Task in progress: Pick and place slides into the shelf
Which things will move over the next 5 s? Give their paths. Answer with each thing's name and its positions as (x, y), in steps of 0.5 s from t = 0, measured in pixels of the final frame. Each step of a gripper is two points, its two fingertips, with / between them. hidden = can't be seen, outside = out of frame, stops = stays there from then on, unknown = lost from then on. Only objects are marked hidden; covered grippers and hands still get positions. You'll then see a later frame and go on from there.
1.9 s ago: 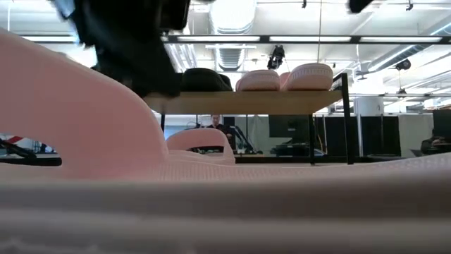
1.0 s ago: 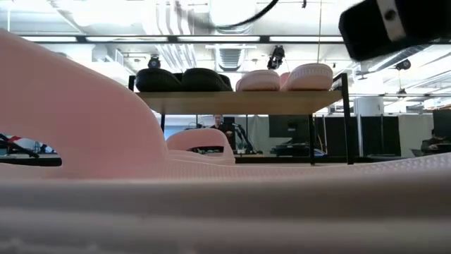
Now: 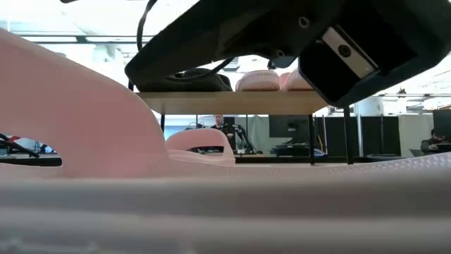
pink slide sandal: (190, 166) (187, 164) (186, 164) (185, 162) (317, 138) (384, 119) (366, 128) (363, 159) (363, 159) (361, 159) (358, 160)
robot's right gripper: outside/(127, 73) (92, 53)/(135, 100) (48, 77)/(90, 124) (75, 112)/(86, 124) (283, 66)/(285, 67) (354, 83)/(355, 83) (335, 94)/(356, 96) outside outside (305, 140)/(305, 140) (295, 68)/(295, 68)

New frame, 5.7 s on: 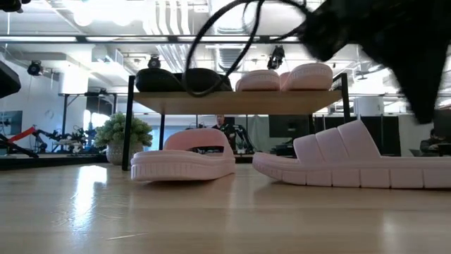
pink slide sandal: (354, 160) (352, 160) (350, 159) (344, 158) (335, 158) (271, 157) stops
pink slide sandal: (185, 157) (185, 157) (185, 157) (185, 157) (185, 157) (185, 157) (185, 157) (186, 158) (194, 158) (191, 155) (189, 155)
robot's left gripper: outside outside outside (56, 136)/(51, 129) (88, 144)/(88, 140) (98, 138)/(98, 133) (110, 86)/(104, 68) (96, 102)/(85, 83) (159, 145)/(157, 137) (166, 143)/(169, 141) (91, 62)/(85, 45)
robot's right gripper: (436, 121)/(436, 121) (295, 126)/(295, 126) (429, 81)/(429, 81) (449, 160)/(450, 160) (380, 181)/(380, 181) (307, 144)/(308, 144) (404, 99)/(404, 99) (315, 92)/(316, 93) (282, 116)/(282, 116) (271, 115)/(271, 116) (258, 169)/(259, 169)

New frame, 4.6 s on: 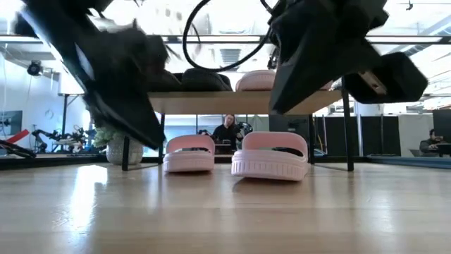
pink slide sandal: (189, 155) (189, 155) (189, 155) (189, 155) (191, 155) (202, 155) (213, 155) stops
wooden shelf with black frame: (238, 114) (238, 114) (238, 114) (238, 114) (240, 114) (248, 115) (253, 116) stops
black slide sandal: (159, 80) (159, 80) (159, 80) (159, 80) (161, 81) (170, 83) (176, 85) stops
black slide sandal: (206, 80) (206, 80) (206, 80) (206, 80) (207, 81) (215, 83) (220, 84) stops
pink slide sandal: (258, 81) (258, 81) (258, 81) (258, 81) (259, 81) (265, 83) stops
pink slide sandal: (307, 78) hidden hidden hidden (308, 78) (313, 79) stops
robot's left gripper: (157, 135)/(160, 130) (76, 50)/(67, 31) (63, 52)/(53, 32) (64, 60)/(57, 41) (132, 115)/(138, 111) (158, 145)/(165, 144) (185, 143)/(192, 142) (146, 119)/(151, 118) (73, 53)/(70, 43) (52, 40)/(44, 27) (52, 39)/(45, 25)
robot's right gripper: (275, 113)/(276, 113) (250, 191)/(250, 192) (276, 171)/(276, 171) (265, 132)/(265, 132) (307, 41)/(307, 41) (327, 57)/(327, 57) (331, 60)/(331, 61) (264, 74)/(264, 74) (208, 155)/(208, 155) (201, 163)/(201, 163) (197, 136)/(197, 136)

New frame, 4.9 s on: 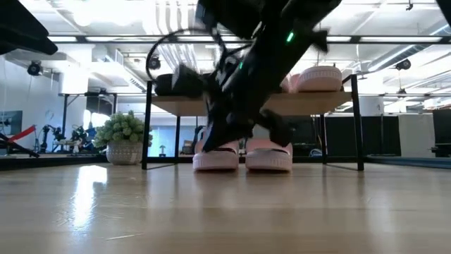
robot's left gripper: (52, 40)/(45, 27) outside outside (129, 18)/(129, 18) (96, 22)/(96, 22) (102, 57)/(102, 57) (104, 94)/(104, 94) (108, 99)/(108, 99) (108, 103)/(108, 103) stops
robot's right gripper: (203, 151)/(203, 151) outside (248, 21)/(248, 21) (310, 37)/(310, 37) (344, 36)/(344, 36) (353, 68)/(353, 68) (354, 93)/(354, 93) stops

